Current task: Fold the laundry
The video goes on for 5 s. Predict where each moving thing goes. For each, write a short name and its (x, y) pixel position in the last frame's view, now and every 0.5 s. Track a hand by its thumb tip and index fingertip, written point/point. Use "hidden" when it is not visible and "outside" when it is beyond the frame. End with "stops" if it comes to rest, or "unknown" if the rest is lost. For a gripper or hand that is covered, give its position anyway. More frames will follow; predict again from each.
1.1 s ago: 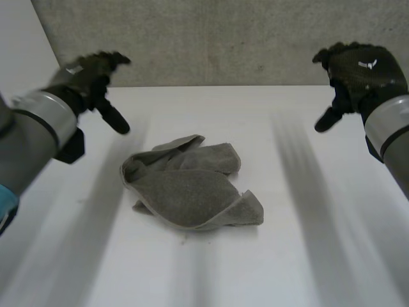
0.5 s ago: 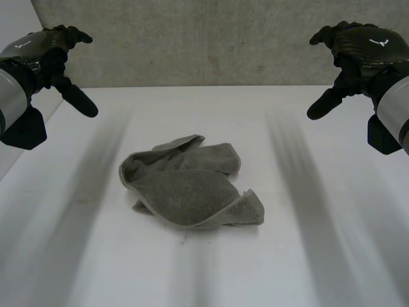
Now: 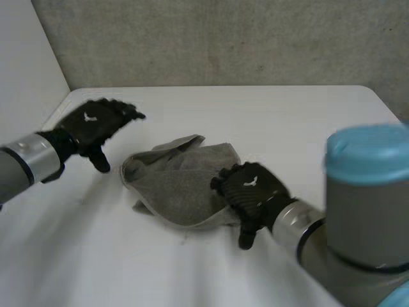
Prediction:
gray towel: (190, 183) (187, 175) (204, 174) (222, 173) (219, 175) (219, 170) (224, 153) (227, 181) (226, 52) (219, 149) (219, 160)
left gloved robot hand: (105, 169)/(144, 117) (139, 168)/(157, 146) (146, 188)/(168, 147) (153, 208)/(179, 149) (134, 192)/(154, 153) (113, 166)/(128, 140) (89, 124)/(101, 101) (87, 128)/(98, 106) outside (107, 156)/(118, 138) (97, 204)/(119, 163)
right gloved robot hand: (245, 246)/(213, 185) (235, 177)/(224, 153) (288, 182)/(277, 161) (341, 187)/(330, 168) (340, 191)/(329, 172) (349, 180)/(338, 160) (372, 146)/(362, 126) (370, 159)/(354, 144) outside (322, 179)/(310, 163) (332, 202)/(317, 184)

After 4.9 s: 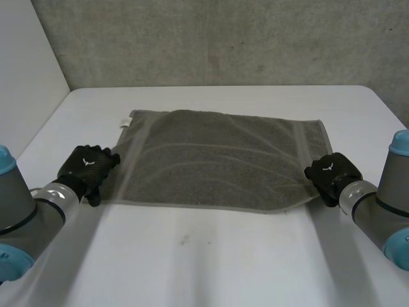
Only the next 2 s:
gray towel: (219, 160) (221, 160) (222, 161) (223, 161) (224, 185)
left gloved robot hand: (95, 203)/(118, 160) (102, 206)/(120, 175) (106, 203)/(122, 176) (107, 193)/(120, 173) (89, 223)/(102, 208)
right gloved robot hand: (330, 203)/(314, 185) (341, 197)/(329, 180) (345, 198)/(333, 181) (343, 201)/(332, 184) (368, 224)/(353, 208)

